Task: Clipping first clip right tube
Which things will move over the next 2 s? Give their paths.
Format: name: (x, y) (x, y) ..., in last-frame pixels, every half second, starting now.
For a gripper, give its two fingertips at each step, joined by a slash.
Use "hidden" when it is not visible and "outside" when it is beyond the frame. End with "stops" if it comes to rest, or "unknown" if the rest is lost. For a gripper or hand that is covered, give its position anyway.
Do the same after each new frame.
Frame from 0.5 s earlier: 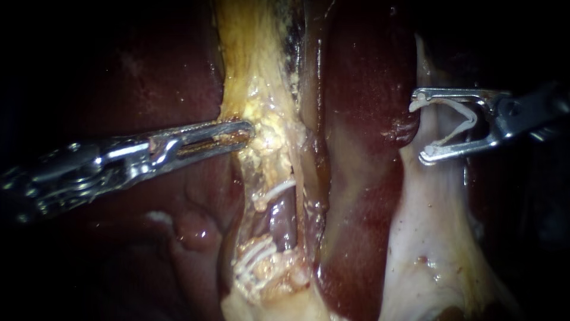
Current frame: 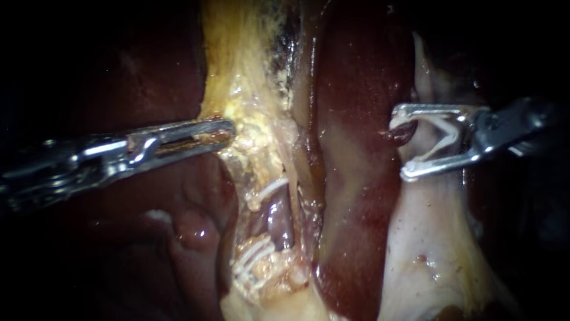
white surgical clip: (427, 141) (370, 181) (313, 222) (294, 232) (289, 267)
yellowish gallbladder: (259, 81) (247, 83) (235, 86) stops
left gripper: (232, 126)/(233, 136) (210, 128)/(211, 138) (188, 130)/(189, 141) stops
right gripper: (394, 110)/(403, 176) (340, 158)/(350, 214) (286, 206)/(297, 252) (267, 216)/(280, 260) (265, 253)/(276, 297)

